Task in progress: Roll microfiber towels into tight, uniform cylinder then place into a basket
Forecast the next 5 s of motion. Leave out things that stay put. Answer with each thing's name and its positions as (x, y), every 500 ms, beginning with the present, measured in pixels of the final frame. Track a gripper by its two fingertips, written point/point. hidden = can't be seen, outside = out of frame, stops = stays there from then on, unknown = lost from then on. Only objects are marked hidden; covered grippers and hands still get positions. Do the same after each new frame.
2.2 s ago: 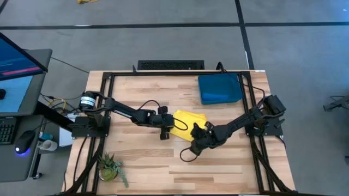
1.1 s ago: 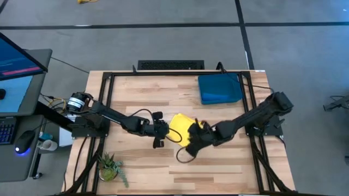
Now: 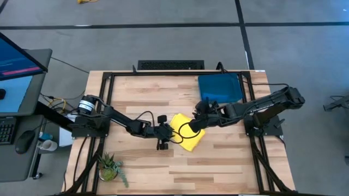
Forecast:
yellow microfiber towel: (186, 132) (182, 128) (178, 123) (178, 123) (174, 130) (168, 134) stops
robot's left gripper: (175, 130)/(175, 135) (168, 124)/(168, 129) (170, 120)/(169, 125) (181, 130)/(181, 135) (176, 140)/(174, 145) (165, 143)/(163, 147) (155, 145)/(153, 150) (152, 144)/(151, 149) (158, 147)/(157, 152) (159, 147)/(158, 152) (159, 149)/(158, 156)
robot's right gripper: (192, 114)/(195, 111) (192, 114)/(195, 111) (193, 116)/(195, 113) (193, 116)/(195, 113) (193, 116)/(195, 113) (193, 116)/(196, 113) (191, 123)/(192, 119) (189, 126)/(190, 122) (193, 141)/(193, 137) (193, 146)/(192, 142) (184, 152)/(182, 146)

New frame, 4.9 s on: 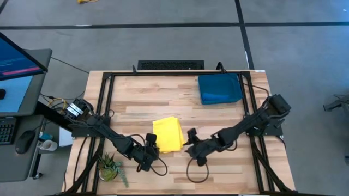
yellow microfiber towel: (168, 134) (168, 134) (167, 134) (168, 134) (170, 135) (171, 136) (171, 136) (172, 133) (173, 139) (175, 143) (177, 144)
robot's left gripper: (159, 149)/(158, 155) (162, 147)/(160, 154) (162, 145)/(160, 151) (160, 143)/(158, 149) (161, 142)/(159, 148) (163, 147)/(161, 154) (166, 147)/(165, 154) (168, 144)/(167, 150) (167, 151)/(167, 151) (167, 157)/(167, 158) (168, 156)/(168, 156)
robot's right gripper: (185, 151)/(183, 145) (181, 151)/(178, 145) (180, 146)/(178, 141) (179, 144)/(179, 143) (180, 148)/(180, 148) (180, 149)/(180, 149) (179, 149)/(179, 149) (180, 148)/(180, 148) (181, 152)/(181, 152) (183, 161)/(183, 159) (184, 165)/(184, 159)

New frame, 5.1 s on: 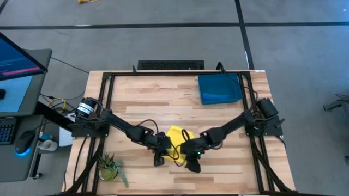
yellow microfiber towel: (178, 144) (181, 140) (183, 138) (183, 138) (182, 138) (180, 139) (179, 139) (178, 140) stops
robot's left gripper: (168, 155)/(168, 155) (171, 149)/(171, 149) (174, 146)/(174, 146) (174, 146)/(174, 146) (172, 146)/(172, 146) (168, 146)/(168, 146) (166, 151)/(166, 151) (166, 149)/(165, 153) (169, 146)/(168, 151) (172, 147)/(171, 153) (168, 137)/(167, 142)
robot's right gripper: (185, 168)/(185, 162) (187, 170)/(184, 164) (181, 160)/(179, 155) (182, 155)/(181, 151) (184, 154)/(184, 153) (189, 151)/(189, 151) (189, 150)/(189, 149) (189, 150)/(189, 149) (189, 151)/(189, 150) (193, 153)/(193, 148) (198, 148)/(198, 144)

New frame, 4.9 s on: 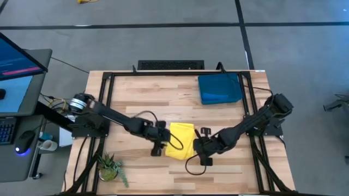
robot's left gripper: (168, 141)/(168, 146) (169, 130)/(169, 134) (170, 121)/(169, 125) (166, 119)/(166, 125) (169, 120)/(168, 127) (170, 123)/(169, 129) (170, 123)/(169, 129) (168, 123)/(167, 129) (163, 124)/(162, 130) (167, 124)/(165, 130) (172, 120)/(171, 126)
robot's right gripper: (197, 150)/(197, 146) (199, 137)/(199, 133) (194, 127)/(195, 123) (196, 129)/(197, 125) (199, 123)/(200, 119) (190, 125)/(192, 119) (187, 131)/(189, 123) (188, 130)/(188, 128) stops

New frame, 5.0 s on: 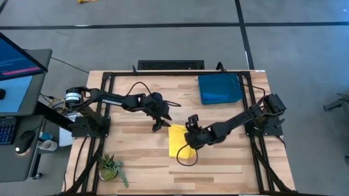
robot's left gripper: (172, 120)/(171, 126) (173, 121)/(173, 127) (173, 130)/(172, 132) (172, 129)/(172, 130) (170, 132)/(170, 132) (168, 128)/(168, 128) (168, 127)/(168, 128) (168, 128)/(168, 128) (163, 125)/(162, 129) (167, 119)/(168, 124) (172, 126)/(172, 130)
robot's right gripper: (186, 129)/(186, 128) (186, 127)/(186, 127) (186, 127)/(186, 126) (186, 132)/(186, 131) (186, 133)/(186, 129) (180, 129)/(181, 125) (178, 131)/(178, 129) (181, 134)/(181, 134) stops

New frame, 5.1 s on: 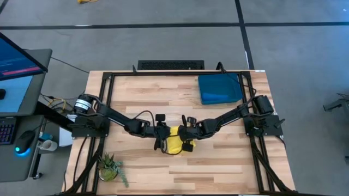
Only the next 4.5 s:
robot's left gripper: (171, 128)/(171, 132) (170, 127)/(170, 131) (168, 125)/(168, 129) (167, 123)/(168, 127) (166, 123)/(166, 127) (166, 123)/(166, 127) (166, 123)/(166, 127) (166, 122)/(166, 126) (166, 120)/(166, 124) (166, 128)/(166, 132)
robot's right gripper: (182, 136)/(182, 136) (182, 135)/(182, 134) (181, 135)/(182, 132) (183, 125)/(184, 122) (194, 119)/(196, 116) (184, 121)/(185, 117) (179, 125)/(180, 120) (183, 128)/(184, 124) (184, 129)/(184, 128) (185, 131)/(185, 131)

